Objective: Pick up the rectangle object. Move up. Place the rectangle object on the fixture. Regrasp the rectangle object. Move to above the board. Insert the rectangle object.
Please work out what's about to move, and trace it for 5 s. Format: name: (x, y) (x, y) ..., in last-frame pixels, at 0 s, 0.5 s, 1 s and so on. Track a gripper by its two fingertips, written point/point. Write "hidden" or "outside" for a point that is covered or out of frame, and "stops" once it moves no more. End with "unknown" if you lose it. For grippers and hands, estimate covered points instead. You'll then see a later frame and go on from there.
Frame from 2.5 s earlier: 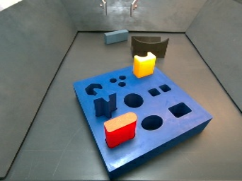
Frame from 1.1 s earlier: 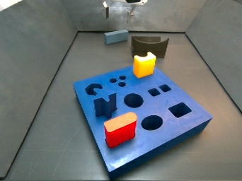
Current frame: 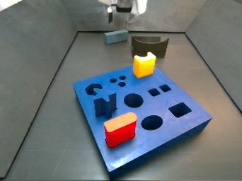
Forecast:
gripper: (128, 30)/(112, 24) (127, 35)/(112, 29) (128, 40)/(115, 33) (127, 41)/(115, 33) (125, 40)/(114, 33) (121, 44)/(110, 38) (117, 41)/(112, 38) stops

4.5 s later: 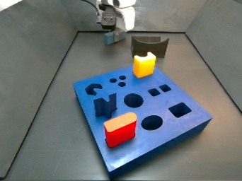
gray-blue rectangular block: (115, 37) (115, 36) (115, 31) (116, 24) (116, 15) (115, 9) hidden (124, 3) (135, 9) (149, 11) (151, 1)
gripper: (118, 41)/(112, 39) (117, 41)/(112, 38) (118, 37)/(113, 34) (118, 29)/(113, 27) (119, 20)/(113, 18) (119, 10)/(113, 8) outside (130, 8)/(121, 7) (144, 14)/(133, 14) (154, 14)/(143, 15) (157, 3)/(146, 3)

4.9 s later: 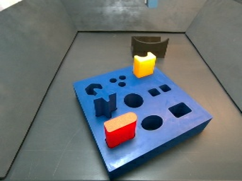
gray-blue rectangular block: (152, 1) (151, 0) (151, 2) (150, 5) (149, 16) (150, 29) (150, 38) stops
gripper: (157, 3)/(146, 4) (157, 2)/(146, 3) (157, 2)/(146, 2) (157, 3)/(146, 2) (155, 22)/(145, 22) (155, 36)/(145, 36) (160, 38)/(141, 38) (164, 27)/(142, 27) (168, 11)/(143, 11) outside (175, 1)/outside

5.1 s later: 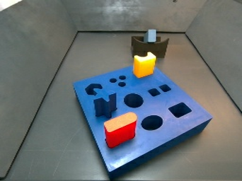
gripper: (175, 1)/outside (174, 2)/outside (172, 3)/outside (171, 2)/outside (171, 1)/outside outside outside outside outside (165, 6)/(140, 5) (162, 23)/(138, 23)

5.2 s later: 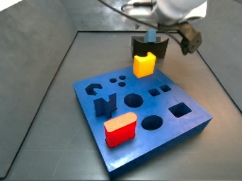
gray-blue rectangular block: (150, 38) (150, 38) hidden (151, 28) (154, 10) (156, 0) hidden hidden hidden hidden (123, 22)
gripper: (161, 29)/(138, 29) (160, 40)/(138, 40) (155, 42)/(142, 43) (156, 33)/(146, 33) (160, 13)/(150, 12) outside outside outside outside (143, 11)/(125, 9) (134, 24)/(115, 22)

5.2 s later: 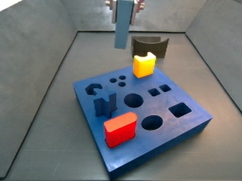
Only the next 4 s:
gray-blue rectangular block: (123, 22) (123, 23) (123, 19) (128, 26) (136, 36) (143, 46) (149, 55) (158, 55) (169, 56)
gripper: (134, 24)/(115, 22) (134, 25)/(115, 23) (135, 20)/(115, 18) (137, 23)/(117, 19) (151, 43)/(128, 40) (155, 51)/(133, 47) (158, 63)/(137, 56) (167, 58)/(147, 52) (175, 62)/(158, 54)

